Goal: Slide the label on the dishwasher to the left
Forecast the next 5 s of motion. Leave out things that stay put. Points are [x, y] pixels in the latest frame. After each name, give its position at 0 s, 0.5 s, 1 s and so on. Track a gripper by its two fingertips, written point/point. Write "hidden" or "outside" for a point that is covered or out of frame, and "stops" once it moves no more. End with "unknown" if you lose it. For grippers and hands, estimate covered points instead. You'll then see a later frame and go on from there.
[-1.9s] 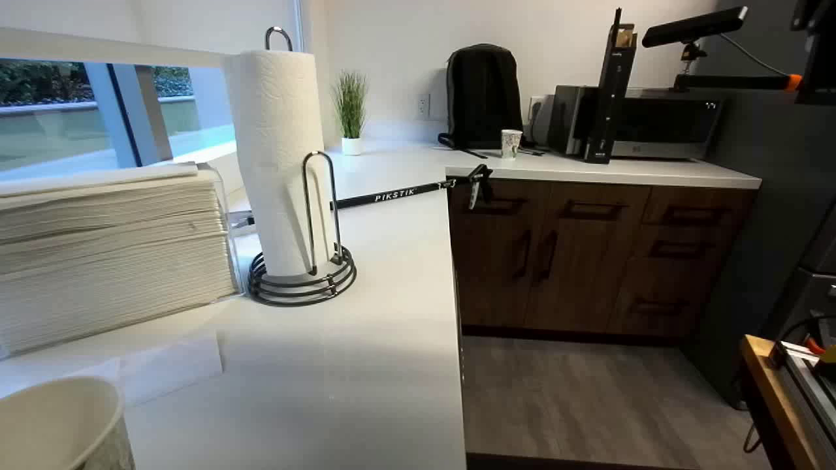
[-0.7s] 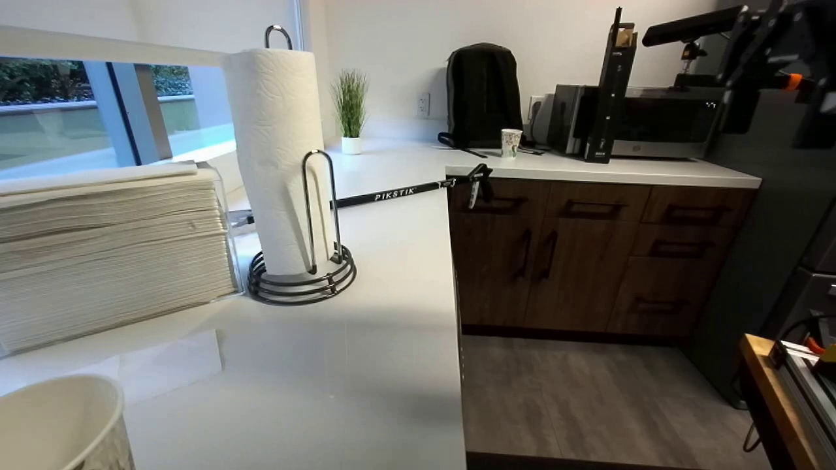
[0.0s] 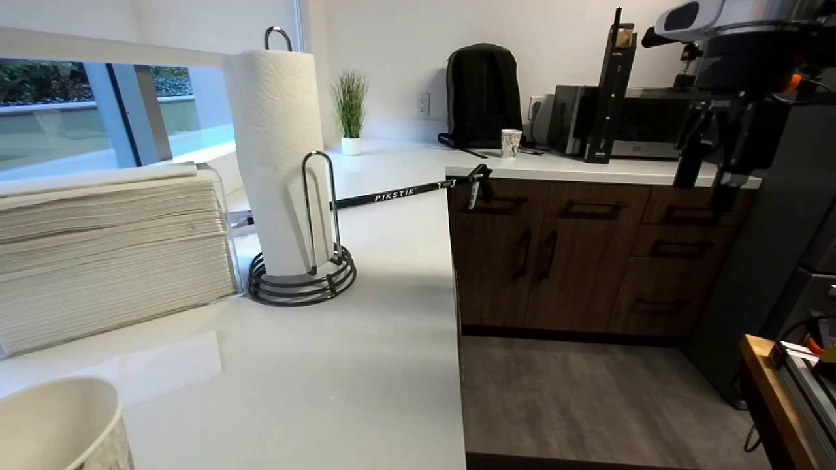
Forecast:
gripper: [682, 189]/[715, 209] [623, 197]/[651, 215] [579, 205]/[603, 227] [560, 212]/[581, 231] [559, 212]/[580, 231] [560, 216]/[579, 235] [547, 233]/[564, 253] [509, 250]/[520, 270] [506, 250]/[516, 269] [489, 266]/[498, 286] [475, 268]/[479, 286]

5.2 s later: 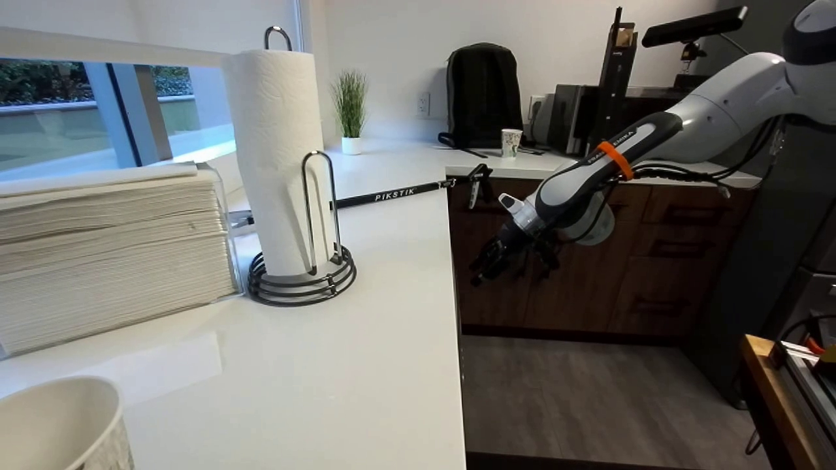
gripper: [471, 271]/[473, 285] [462, 281]/[462, 286] [457, 284]/[457, 284] [454, 284]/[454, 284] [455, 292]/[455, 292] [455, 299]/[455, 299] [456, 309]/[456, 309] [457, 308]/[457, 309] [468, 301]/[468, 302] [482, 286]/[484, 291] [485, 253]/[481, 269]

